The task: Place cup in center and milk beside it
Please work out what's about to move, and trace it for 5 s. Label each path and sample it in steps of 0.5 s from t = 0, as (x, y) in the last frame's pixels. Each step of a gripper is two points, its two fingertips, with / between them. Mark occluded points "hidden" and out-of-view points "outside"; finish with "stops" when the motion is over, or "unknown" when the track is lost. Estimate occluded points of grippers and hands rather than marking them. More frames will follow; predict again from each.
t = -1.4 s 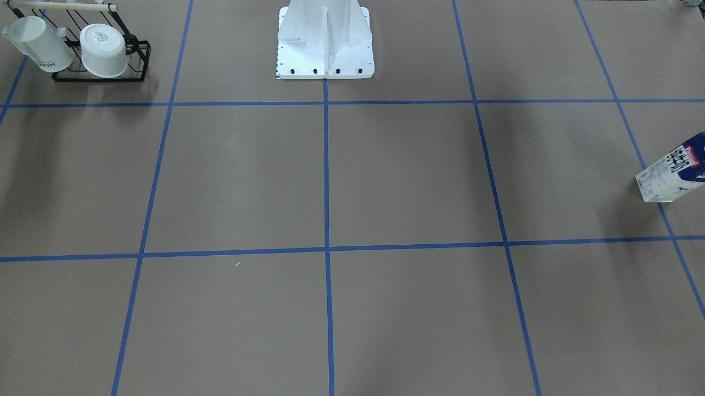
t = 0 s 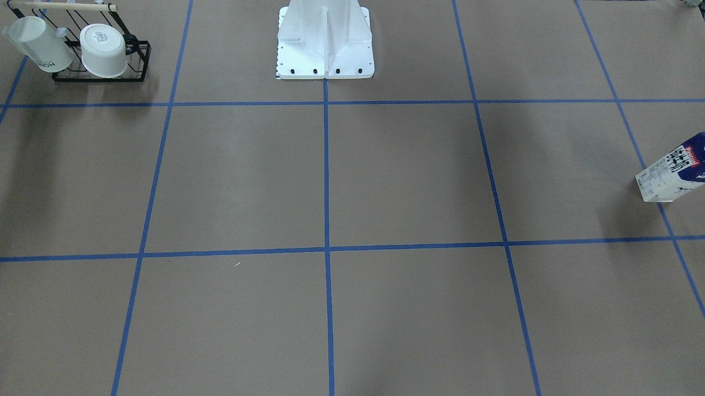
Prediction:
white mug: hidden hidden hidden hidden hidden hidden hidden hidden (266, 196) (301, 178) (327, 166)
robot's right gripper: outside outside outside outside outside outside (15, 224)/(13, 224) (180, 228)/(178, 229) (281, 188)/(279, 188) (335, 164)/(334, 163) (344, 159)/(342, 159)

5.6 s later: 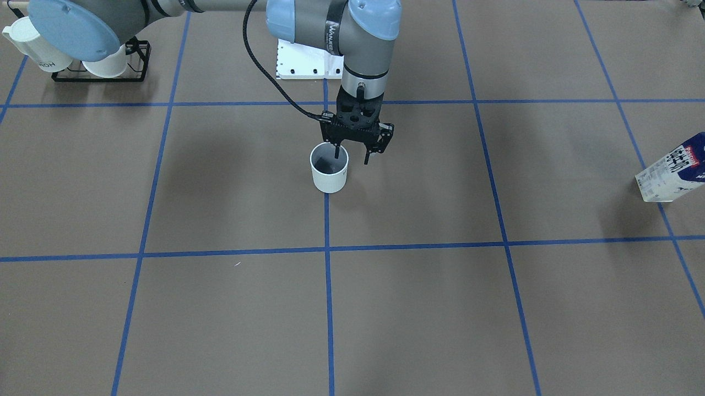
robot's left gripper: outside outside outside outside outside outside outside/(704, 142) outside/(694, 143) outside/(690, 146) outside/(687, 152) outside/(684, 157)
robot's right gripper: (361, 161)/(337, 156) (321, 197)/(273, 195) (121, 253)/(61, 268) outside outside stops

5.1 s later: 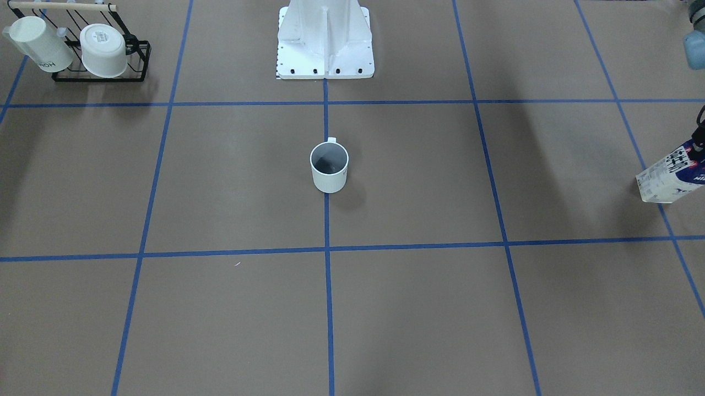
blue and white milk carton: (676, 173) (672, 170) (668, 168) (600, 164) (507, 159) (414, 155) (390, 154) (376, 153) (371, 152) stops
robot's left gripper: outside/(685, 159) outside/(685, 159) outside/(682, 150) (636, 162)/(612, 159) (509, 161)/(487, 160) (424, 141)/(400, 142) (396, 143)/(372, 145) (387, 143)/(364, 144) (397, 134)/(357, 136) (417, 119)/(372, 120) (483, 136)/(435, 135)

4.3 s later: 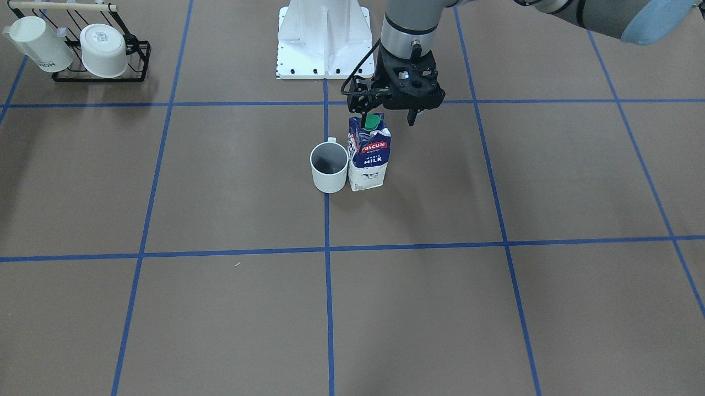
robot's left gripper: (406, 124)/(362, 125) (447, 127)/(401, 126) (551, 148)/(501, 146) (704, 160)/(651, 156) outside outside outside/(697, 121) outside/(696, 122) outside/(703, 124) stops

